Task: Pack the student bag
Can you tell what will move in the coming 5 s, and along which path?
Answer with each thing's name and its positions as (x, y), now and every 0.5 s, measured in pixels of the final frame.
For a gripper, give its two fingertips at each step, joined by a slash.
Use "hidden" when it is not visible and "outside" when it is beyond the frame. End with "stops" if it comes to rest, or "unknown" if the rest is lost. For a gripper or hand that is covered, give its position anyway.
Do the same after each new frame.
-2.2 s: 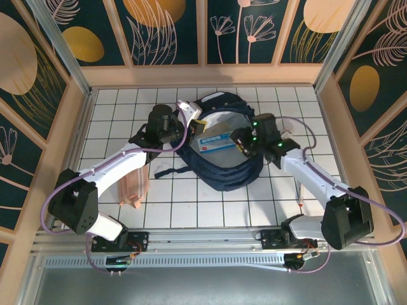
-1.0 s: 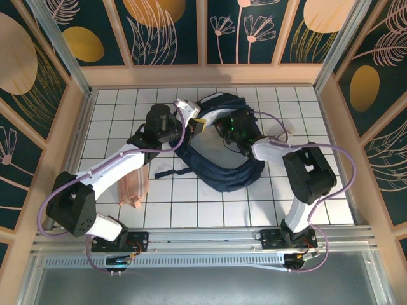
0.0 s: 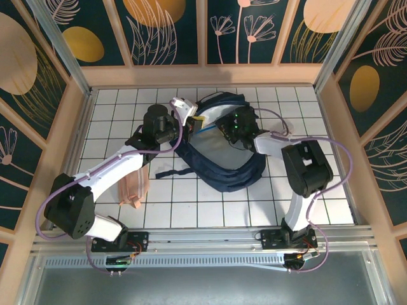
pink pencil case: (134, 180) (134, 180) (134, 180) (144, 181) (163, 183) (174, 184) (175, 184) (176, 184) (182, 203) (186, 200) (186, 201)
robot's right gripper: (217, 124)/(220, 129) (196, 164)/(202, 162) (165, 209)/(167, 200) (134, 212)/(133, 197) (153, 201)/(153, 201) (196, 192)/(203, 183) (163, 191)/(171, 182) (162, 184)/(172, 177) (175, 210)/(175, 205) (179, 210)/(177, 198) (176, 212)/(175, 200)

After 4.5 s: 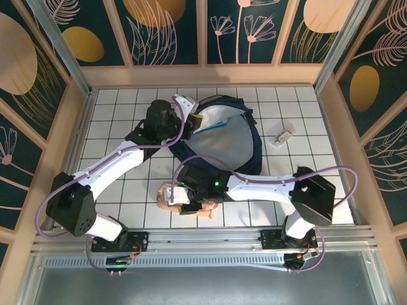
pink pencil case: (186, 200) (186, 201) (183, 205) (215, 167) (220, 154) (217, 148) (217, 147) (217, 147) (215, 140) (213, 133) (213, 135)
robot's left gripper: (200, 116)/(201, 116) (200, 116)/(201, 116) (200, 117)/(201, 117) (199, 118)/(200, 119) (201, 125)/(202, 126) (201, 129)/(202, 130) stops
robot's right gripper: (180, 209)/(179, 197) (176, 213)/(175, 199) (176, 216)/(175, 216) (206, 171)/(206, 170) (217, 162)/(217, 162) (220, 153)/(223, 130) (227, 150)/(235, 151) (221, 160)/(226, 161) (214, 146)/(220, 146) (216, 137)/(226, 138) (222, 143)/(224, 143)

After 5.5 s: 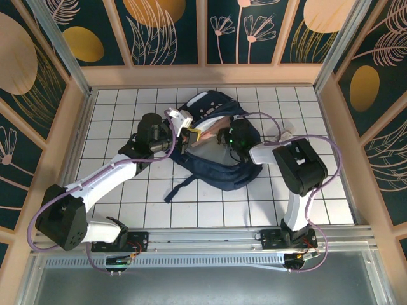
navy blue backpack: (216, 141) (214, 141) (214, 142) (213, 142) (211, 142) (207, 142) (205, 144) (205, 146) stops
robot's left gripper: (199, 130)/(200, 131) (199, 130)/(200, 131) (195, 122)/(203, 129) (165, 124)/(186, 129) (169, 125)/(188, 126) (164, 142)/(181, 142) (175, 168)/(191, 170) (183, 152)/(191, 170) (182, 169)/(184, 185) (184, 172)/(184, 172) (191, 172)/(191, 172)
robot's right gripper: (220, 133)/(222, 134) (208, 124)/(210, 125) (215, 125)/(222, 127) (248, 132)/(258, 137) (245, 139)/(258, 145) (237, 144)/(248, 148) (229, 118)/(240, 121) (238, 133)/(250, 136) (210, 179)/(220, 179) (205, 172)/(213, 172) (211, 173)/(220, 174)

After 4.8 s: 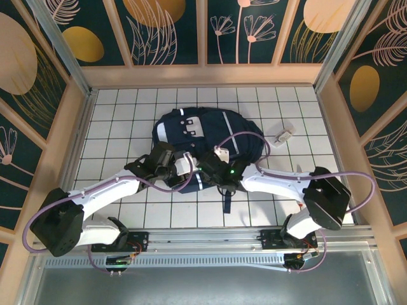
robot's right gripper: (207, 172)/(216, 174) (216, 170)/(224, 171) (217, 169)/(227, 169) (218, 169)/(224, 166) (220, 168)/(220, 168) (212, 175)/(220, 171) (220, 173)/(227, 173) (219, 169)/(228, 168) (216, 168)/(221, 167) (217, 171)/(220, 170) (221, 171)/(221, 171)

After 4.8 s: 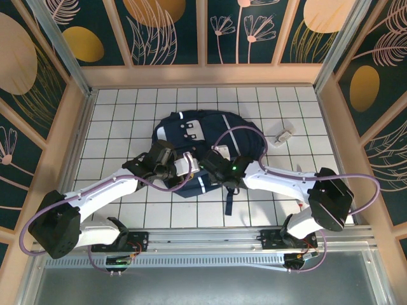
navy blue backpack: (207, 151) (204, 150) (195, 146) (196, 151) stops
robot's left gripper: (192, 174)/(192, 174) (187, 171)/(187, 171) (150, 143)/(163, 156) (187, 163)/(192, 184) (193, 178)/(193, 182) (186, 174)/(186, 174) (194, 170)/(194, 182) (195, 172)/(195, 172) stops
robot's right gripper: (219, 172)/(219, 172) (237, 167)/(238, 167) (219, 180)/(219, 180) (210, 187)/(210, 187) (211, 188)/(211, 188) (225, 183)/(225, 183) (216, 184)/(216, 184) (221, 182)/(221, 182) (217, 185)/(223, 184) (214, 188)/(217, 188) (221, 182)/(221, 182)

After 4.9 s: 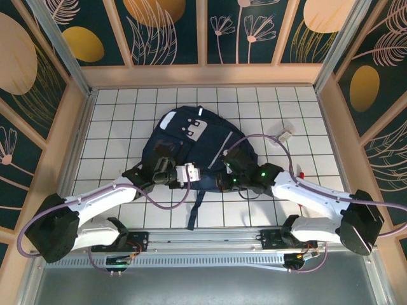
navy blue backpack: (198, 152) (191, 151) (189, 152) (190, 153) (190, 154) (193, 153) (198, 153) (199, 154) (199, 155) (191, 156) (189, 156)
robot's left gripper: (193, 172)/(193, 172) (181, 169)/(181, 169) (184, 173)/(184, 173) (186, 174)/(186, 174) (186, 173)/(186, 173) (181, 166)/(181, 166) (175, 157)/(177, 172) (193, 174)/(192, 191) (191, 179)/(191, 180) (178, 177)/(178, 178) (195, 178)/(194, 193)
robot's right gripper: (219, 182)/(219, 182) (237, 177)/(237, 177) (212, 181)/(221, 180) (211, 182)/(214, 181) (221, 178)/(221, 178) (220, 185)/(220, 185) (203, 190)/(204, 190) (198, 190)/(198, 190) (217, 182)/(217, 182) (226, 180)/(226, 180) (208, 187)/(208, 186)

